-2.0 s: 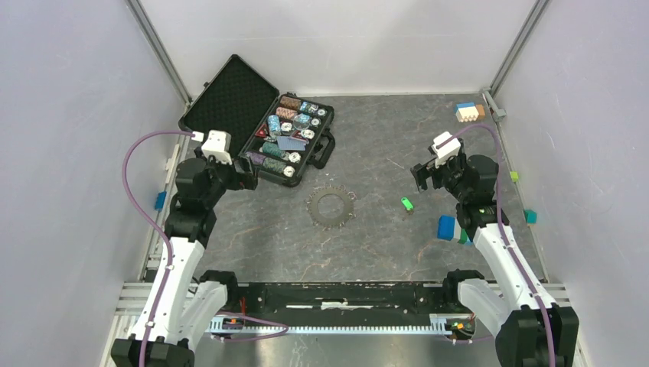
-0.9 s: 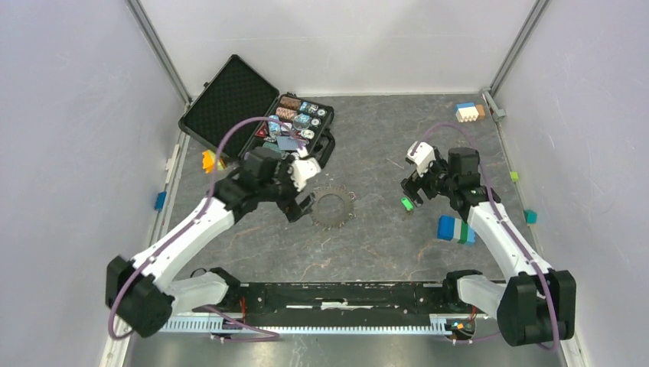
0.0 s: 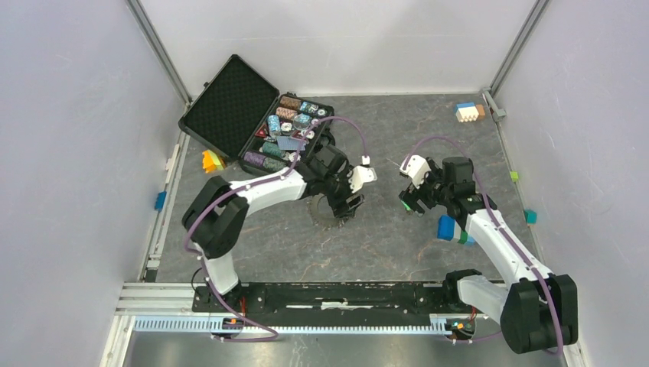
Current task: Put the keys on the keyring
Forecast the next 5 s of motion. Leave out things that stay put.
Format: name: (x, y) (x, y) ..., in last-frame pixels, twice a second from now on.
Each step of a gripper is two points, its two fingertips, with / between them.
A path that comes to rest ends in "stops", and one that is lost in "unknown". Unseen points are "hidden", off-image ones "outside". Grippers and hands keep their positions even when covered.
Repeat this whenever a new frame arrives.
large metal keyring disc with small rings: (331, 208) (331, 208) (331, 208) (335, 209) (345, 214) (352, 221) (356, 218) (356, 218) (356, 218) (354, 217) (351, 208)
robot's left gripper: (348, 196)/(354, 215) (349, 208)/(353, 223) (348, 217)/(348, 217) (351, 207)/(351, 207) (355, 205)/(355, 205) (350, 208)/(350, 208) (350, 205)/(350, 205) (349, 205)/(349, 205) (349, 206)/(349, 206) (349, 205)/(349, 205) (343, 193)/(345, 206)
robot's right gripper: (406, 201)/(422, 179) (406, 201)/(422, 179) (406, 203)/(421, 180) (395, 203)/(408, 179) (362, 196)/(363, 175) (358, 205)/(356, 191) (352, 208)/(351, 200) (351, 207)/(351, 204) (351, 209)/(350, 200) (350, 201)/(350, 201) (349, 188)/(349, 188)

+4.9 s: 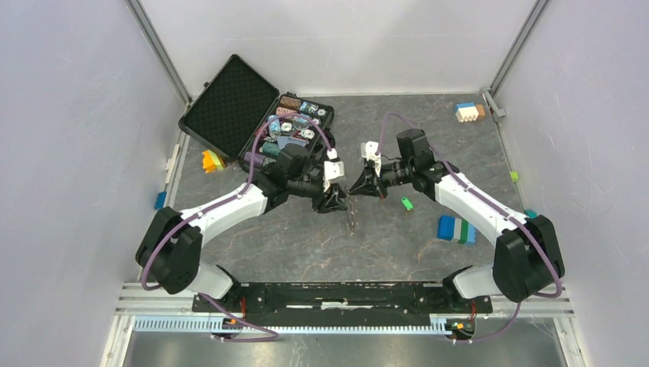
large metal keyring disc with small rings: (352, 211) (344, 196) (342, 207) (346, 211) (353, 210) (347, 206) (342, 204) (340, 207) stops
robot's left gripper: (346, 197)/(347, 207) (333, 180)/(332, 196) (338, 199)/(335, 208) (344, 199)/(344, 200) (346, 192)/(346, 192) (346, 189)/(346, 189) (344, 191)/(344, 191) (342, 196)/(342, 196) stops

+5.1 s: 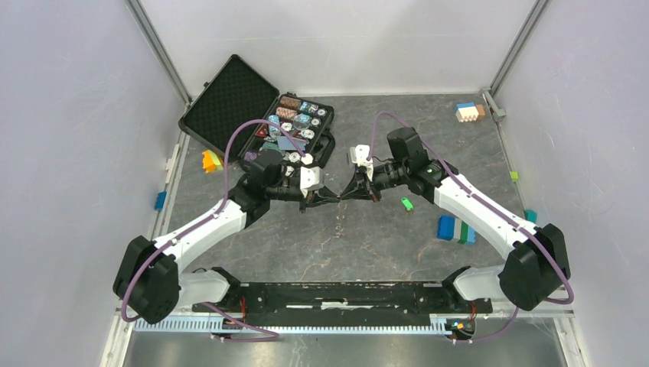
large metal keyring disc with small rings: (339, 212) (338, 206) (338, 201) (339, 196) (338, 195) (338, 195) (337, 194) (336, 194) (335, 190) (338, 193) (337, 196)
robot's left gripper: (340, 199)/(340, 199) (341, 198)/(341, 198) (338, 189)/(338, 189) (336, 181)/(336, 181) (336, 181)/(336, 181) (335, 180)/(335, 180) (335, 181)/(335, 181) (334, 179)/(334, 179) (334, 178)/(334, 178) (335, 178)/(335, 178) (336, 184)/(336, 184)
robot's right gripper: (340, 197)/(340, 197) (341, 194)/(341, 194) (345, 197)/(346, 172) (351, 206)/(351, 188) (343, 204)/(341, 189) (340, 202)/(338, 193) (338, 199)/(338, 197) (339, 199)/(339, 199) (346, 192)/(346, 180) (347, 216)/(344, 200) (346, 205)/(344, 192)

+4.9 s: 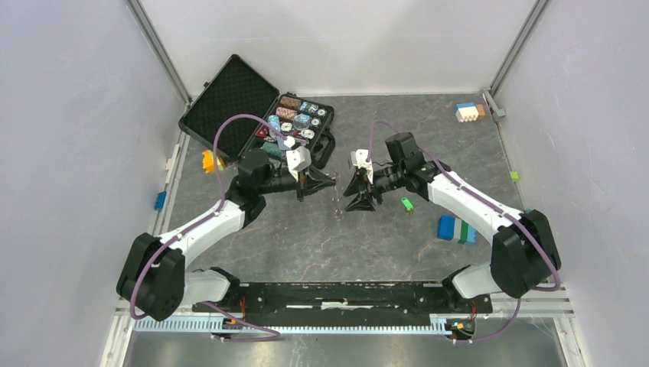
large metal keyring disc with small rings: (337, 196) (336, 202) (336, 207) (338, 210) (338, 211) (337, 211) (337, 211) (339, 210) (340, 207) (342, 202) (344, 196)
robot's left gripper: (336, 182)/(336, 182) (337, 195)/(337, 195) (337, 194)/(337, 194) (338, 197)/(338, 197) (339, 199)/(339, 199) (338, 199)/(338, 199) (338, 198)/(338, 198) (338, 197)/(338, 197) (337, 191)/(337, 205) (333, 176)/(333, 194) (331, 177)/(332, 187)
robot's right gripper: (345, 209)/(343, 195) (344, 187)/(344, 177) (347, 206)/(345, 195) (343, 191)/(343, 183) (338, 194)/(337, 187) (340, 195)/(339, 187) (343, 197)/(342, 188) (338, 196)/(338, 194) (340, 189)/(340, 189) (341, 186)/(341, 186) (341, 175)/(341, 175)

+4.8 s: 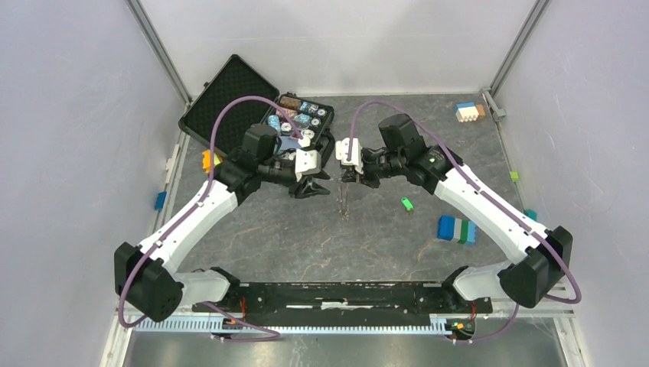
large metal keyring disc with small rings: (343, 198) (346, 191) (346, 189) (342, 190) (339, 191) (338, 192) (336, 196) (331, 207) (327, 220) (323, 233) (323, 244)
robot's left gripper: (330, 179)/(330, 192) (336, 170)/(337, 179) (339, 169)/(339, 172) (341, 172)/(341, 173) (340, 175)/(340, 175) (339, 174)/(339, 177) (338, 177)/(338, 177) (336, 189)/(336, 189) (332, 203)/(332, 203) (323, 220)/(323, 220) (323, 225)/(323, 225)
robot's right gripper: (342, 179)/(342, 179) (341, 170)/(341, 170) (346, 167)/(346, 167) (341, 169)/(341, 169) (340, 171)/(340, 171) (340, 172)/(340, 172) (338, 173)/(338, 173) (339, 199)/(338, 182) (353, 200)/(349, 175) (356, 224)/(348, 204) (347, 222)/(341, 208)

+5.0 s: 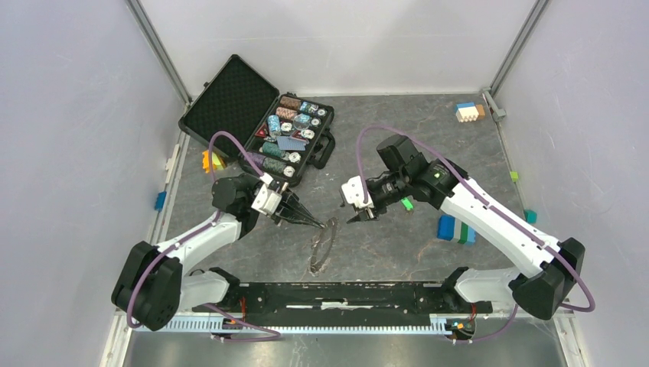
large metal keyring disc with small rings: (323, 245) (327, 225) (327, 231) (327, 237) (325, 243) (324, 245) (322, 240) (323, 238) stops
robot's right gripper: (347, 222)/(341, 207) (341, 210)/(337, 195) (343, 209)/(340, 194) (343, 221)/(338, 207) (340, 228)/(333, 212) (336, 232)/(332, 225) (341, 224)/(340, 223) (342, 223)/(342, 222) stops

